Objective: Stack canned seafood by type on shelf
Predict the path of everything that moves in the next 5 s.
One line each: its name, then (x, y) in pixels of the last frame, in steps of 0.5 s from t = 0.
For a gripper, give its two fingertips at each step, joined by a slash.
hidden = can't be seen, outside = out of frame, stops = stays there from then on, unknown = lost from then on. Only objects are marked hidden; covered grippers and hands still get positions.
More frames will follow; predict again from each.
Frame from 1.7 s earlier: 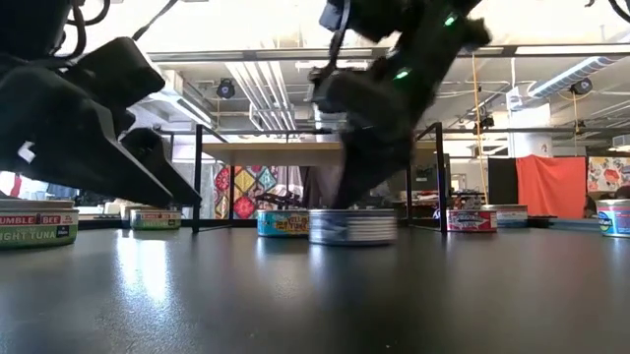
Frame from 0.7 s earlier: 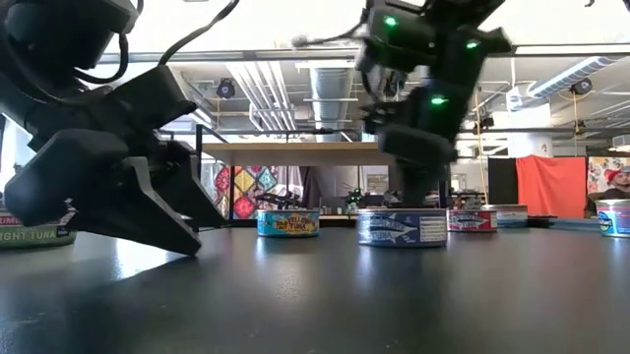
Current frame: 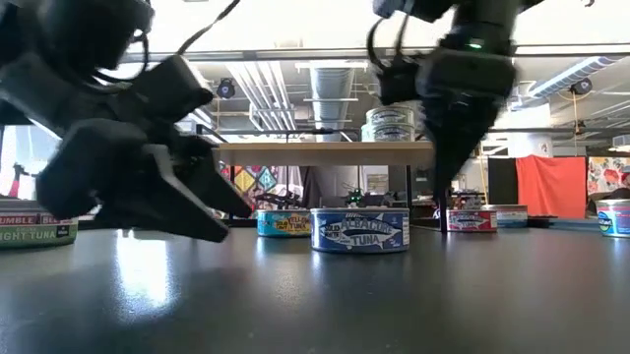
blue albacore tuna can: (360, 230) (360, 230) (360, 230) (357, 230) (343, 229) (341, 224) (345, 208) (327, 151) (310, 95) (312, 97) (319, 114)
left gripper: (225, 235)/(250, 211) (261, 242)/(277, 225) (295, 245)/(303, 235) (315, 240)/(316, 231) (320, 244)/(314, 227) (334, 241)/(322, 223) (342, 222)/(327, 206) (327, 161)/(315, 156) (313, 101)/(303, 105) (315, 102)/(304, 107) (322, 119)/(309, 121)
right gripper: (435, 200)/(440, 199) (450, 214)/(456, 213) (459, 227)/(466, 226) (434, 231)/(442, 231) (390, 218)/(396, 218) (386, 215)/(392, 216) (386, 207)/(392, 207) (353, 133)/(358, 134) (321, 59)/(325, 60) (316, 65)/(320, 66) (319, 90)/(323, 91)

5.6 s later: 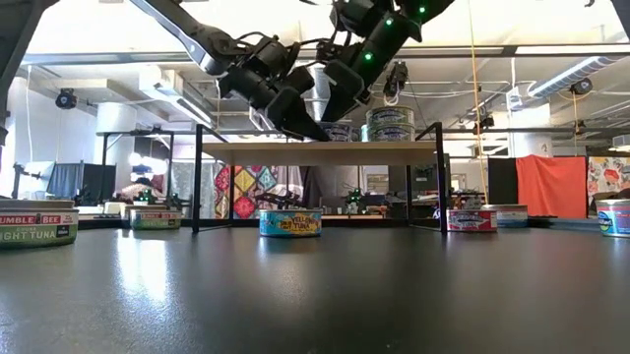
left gripper: (330, 139)/(315, 139) (325, 141)/(312, 140) (322, 141)/(309, 140) (322, 141)/(308, 140) (320, 142)/(307, 141) (301, 140)/(294, 139) (306, 123)/(302, 116) (315, 120)/(312, 112) (321, 130)/(318, 127) (327, 137)/(323, 135) (332, 144)/(328, 143)
right gripper: (322, 121)/(327, 122) (319, 122)/(324, 123) (312, 117)/(317, 118) (309, 120)/(314, 121) (309, 122)/(314, 123) (315, 123)/(320, 124) (317, 106)/(322, 107) (331, 84)/(335, 85) (352, 69)/(355, 70) (357, 72)/(361, 74) (363, 77)/(367, 79)

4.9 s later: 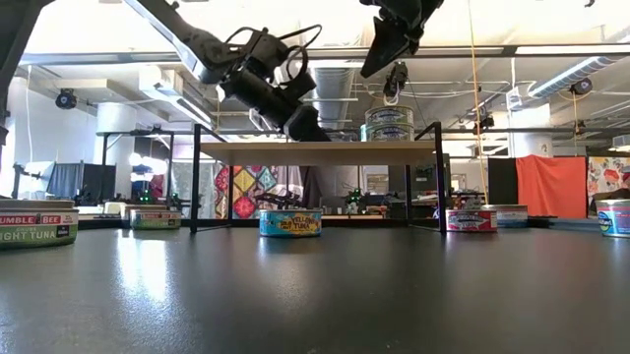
left gripper: (332, 143)/(328, 142) (336, 136)/(332, 135) (314, 134)/(310, 133) (314, 139)/(310, 138) (319, 141)/(313, 141) (322, 132)/(310, 132) (333, 137)/(329, 136) (330, 130)/(326, 129) (302, 98)/(298, 95) (190, 59)/(186, 55) outside
right gripper: (361, 75)/(365, 77) (366, 78)/(370, 80) (380, 93)/(385, 95) (384, 96)/(389, 98) (384, 95)/(389, 97) (384, 96)/(389, 98) (385, 98)/(391, 100) (405, 99)/(410, 101) (434, 103)/(440, 104) (418, 98)/(424, 100) outside

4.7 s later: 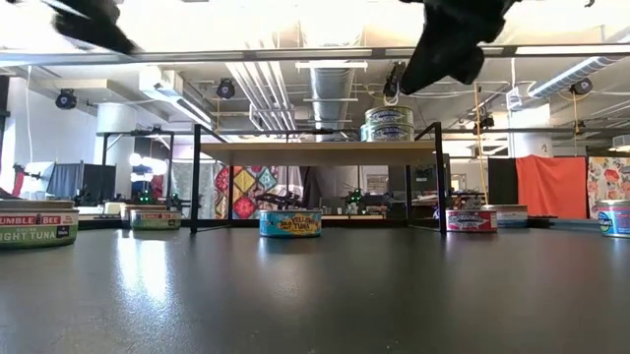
blue albacore tuna can: hidden hidden hidden hidden hidden hidden (525, 241) (539, 242) (513, 242) (507, 242) (517, 244)
left gripper: (136, 51)/(131, 46) outside outside (111, 67)/(114, 58) (225, 144)/(226, 127) (338, 221)/(338, 195) (448, 276)/(436, 241) (446, 271)/(439, 239) (443, 268)/(426, 233) (441, 267)/(425, 239) (474, 275)/(436, 241)
right gripper: (401, 90)/(407, 93) outside outside outside outside outside (507, 193)/(518, 196) (592, 199)/(601, 202) (481, 202)/(492, 205) (625, 208)/(628, 211) (562, 223)/(575, 225)

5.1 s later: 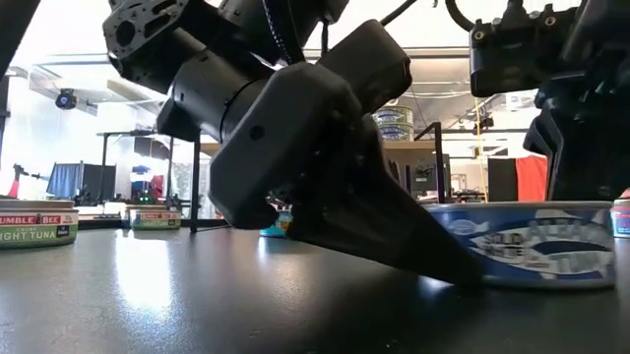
blue albacore tuna can: (519, 245) (553, 242) (554, 246) (553, 247) (552, 247) (432, 137) (334, 77) (326, 104) (332, 127) stops
left gripper: (480, 276)/(438, 241) (512, 272)/(461, 236) (512, 271)/(461, 239) (549, 276)/(492, 242) (586, 281)/(524, 245) (456, 151)/(409, 146) (334, 81)/(307, 90) (325, 109)/(303, 113) (335, 130)/(313, 132) (333, 133)/(312, 135) (338, 135)/(315, 137)
right gripper: (549, 226)/(564, 228) (505, 197)/(519, 199) outside outside outside (506, 101)/(513, 102) (424, 91)/(430, 92) (356, 80)/(362, 81) (338, 76)/(343, 78) (337, 89)/(342, 91) (336, 104)/(341, 106)

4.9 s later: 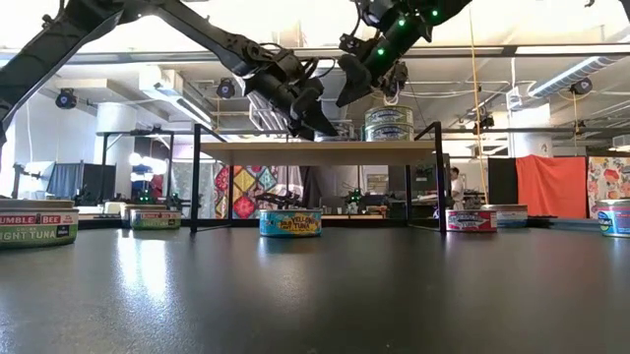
left gripper: (338, 135)/(314, 138) (342, 135)/(318, 136) (346, 132)/(321, 135) (346, 132)/(321, 134) (345, 134)/(319, 136) (346, 134)/(320, 137) (348, 134)/(322, 138) (347, 134)/(320, 137) (343, 130)/(319, 133) (332, 119)/(319, 123) (308, 115)/(297, 120)
right gripper: (336, 104)/(341, 106) (336, 105)/(341, 107) (337, 106)/(341, 108) (337, 113)/(342, 114) (337, 118)/(342, 119) stops

